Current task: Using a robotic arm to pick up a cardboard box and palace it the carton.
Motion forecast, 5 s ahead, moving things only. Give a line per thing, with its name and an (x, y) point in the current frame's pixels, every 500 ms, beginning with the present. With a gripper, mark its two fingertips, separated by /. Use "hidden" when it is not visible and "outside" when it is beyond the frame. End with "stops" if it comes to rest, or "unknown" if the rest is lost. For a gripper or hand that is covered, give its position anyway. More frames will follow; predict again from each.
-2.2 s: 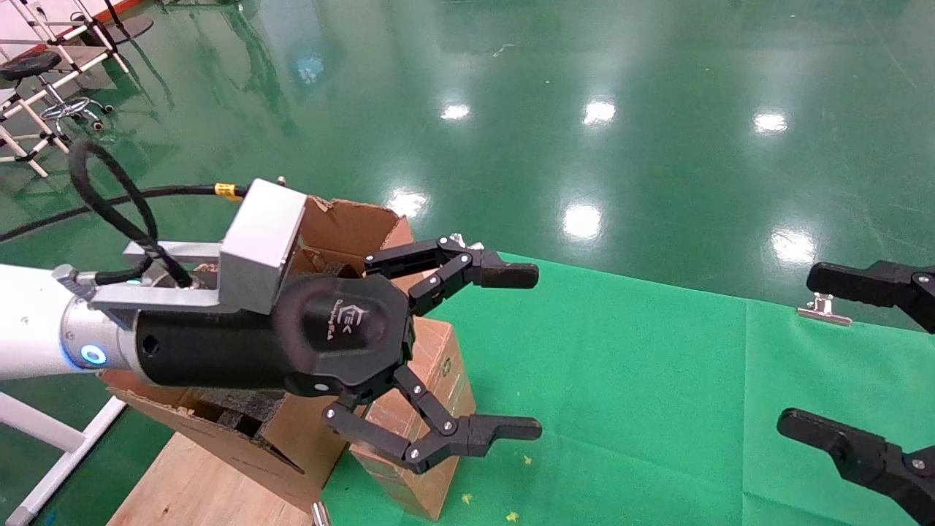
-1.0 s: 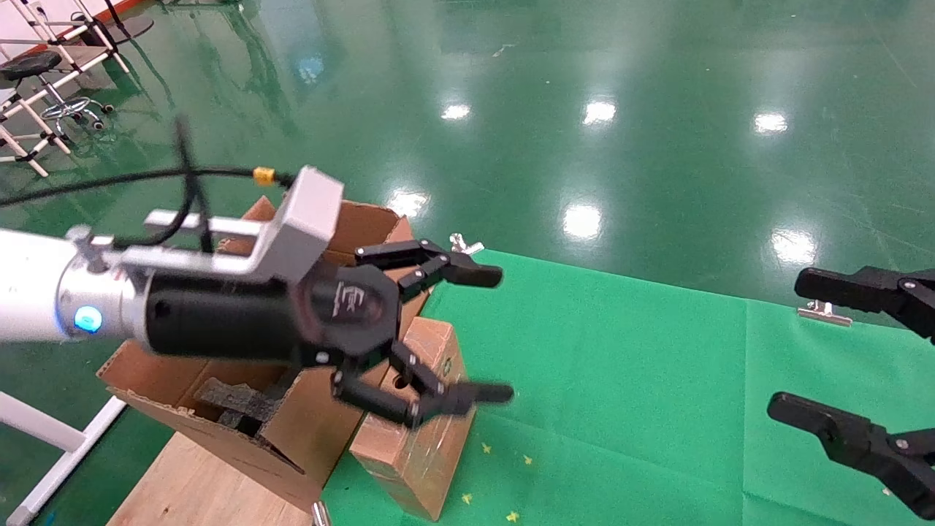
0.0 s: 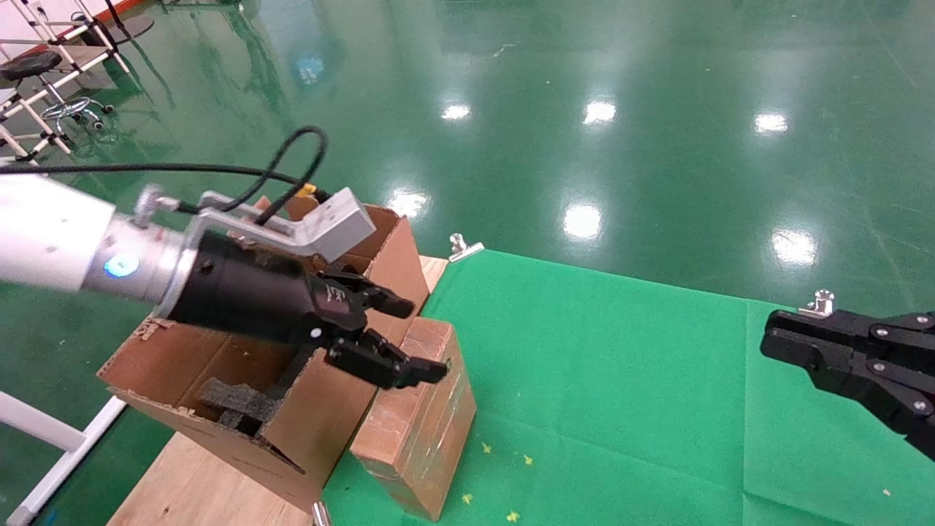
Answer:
small taped cardboard box: (413, 418) (413, 418) (413, 418) (413, 418) (413, 418) (417, 421) (412, 314) (371, 168) (310, 218) (249, 269) (211, 302)
robot's left gripper: (438, 390)/(420, 332) (429, 406)/(400, 361) (434, 438)/(401, 393) (439, 444)/(405, 397) (439, 440)/(409, 398) (437, 436)/(417, 409) (433, 320)/(423, 309) (304, 132)/(294, 126) (214, 210)/(205, 206) (206, 265)/(198, 261) (202, 292)/(194, 288)

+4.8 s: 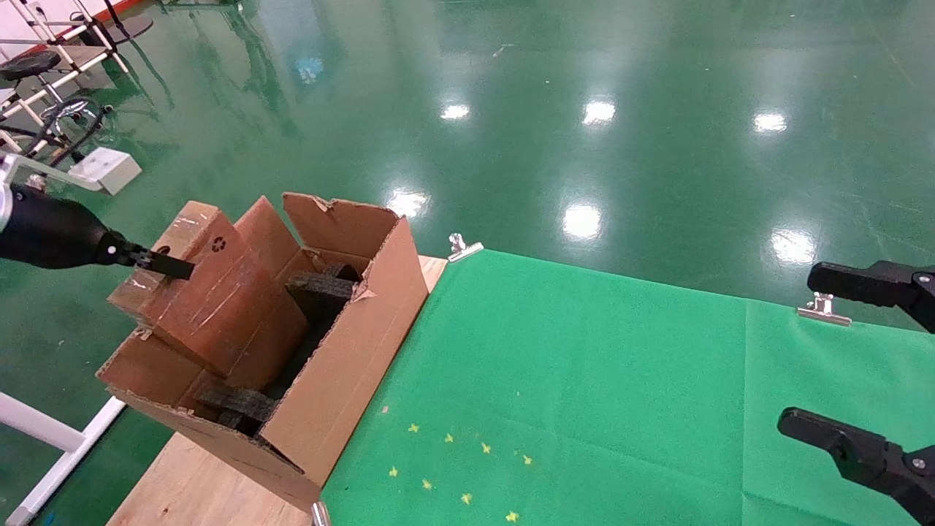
small taped cardboard box: (212, 300) (210, 307) (210, 313) (219, 322) (231, 332) (242, 339) (250, 345) (254, 348) (254, 347) (266, 354) (283, 367)
robot's left gripper: (204, 283)/(196, 279) (198, 295)/(190, 291) (203, 301)/(195, 297) (207, 315)/(200, 312) (224, 327)/(218, 323) (244, 339)/(238, 336) (257, 353)/(251, 350) (259, 357)/(254, 354) (261, 356)/(248, 350) (263, 342)/(235, 327) (292, 276)/(255, 263)

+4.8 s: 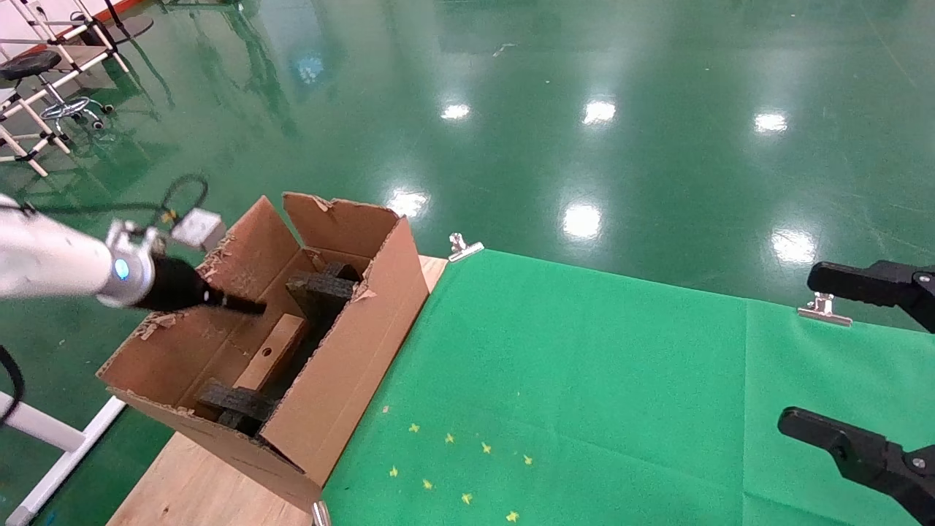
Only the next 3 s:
robot's left gripper: (271, 311)/(236, 294) (331, 221)/(298, 216) (358, 205)/(332, 200) (412, 230)/(390, 206) (463, 276)/(447, 226) (503, 353)/(498, 266) (526, 465)/(535, 327)

